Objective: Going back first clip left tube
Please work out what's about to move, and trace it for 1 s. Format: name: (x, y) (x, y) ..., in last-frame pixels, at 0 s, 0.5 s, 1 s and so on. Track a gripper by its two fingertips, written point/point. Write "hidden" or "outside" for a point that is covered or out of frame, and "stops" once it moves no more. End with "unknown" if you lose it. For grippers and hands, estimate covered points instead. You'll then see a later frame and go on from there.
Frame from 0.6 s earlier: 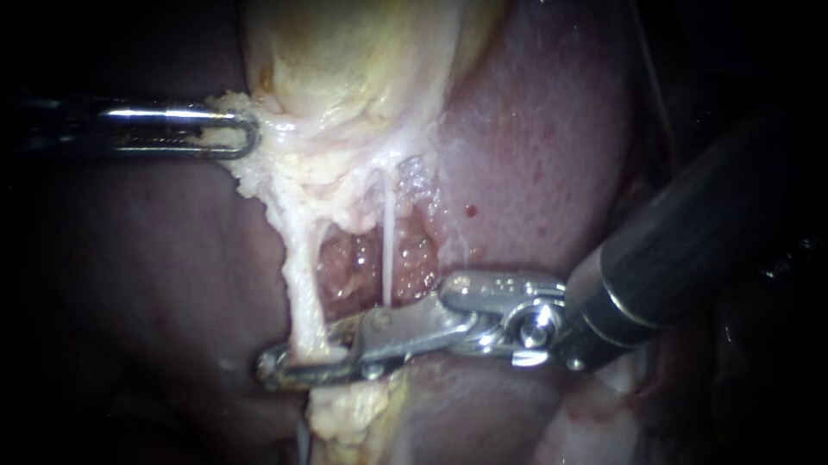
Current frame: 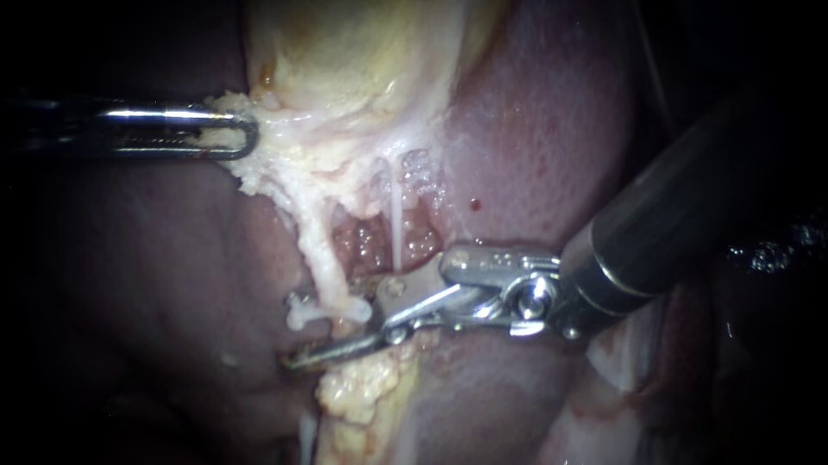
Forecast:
right gripper: (294, 346)/(285, 364) (343, 261)/(338, 337) (441, 241)/(445, 324)

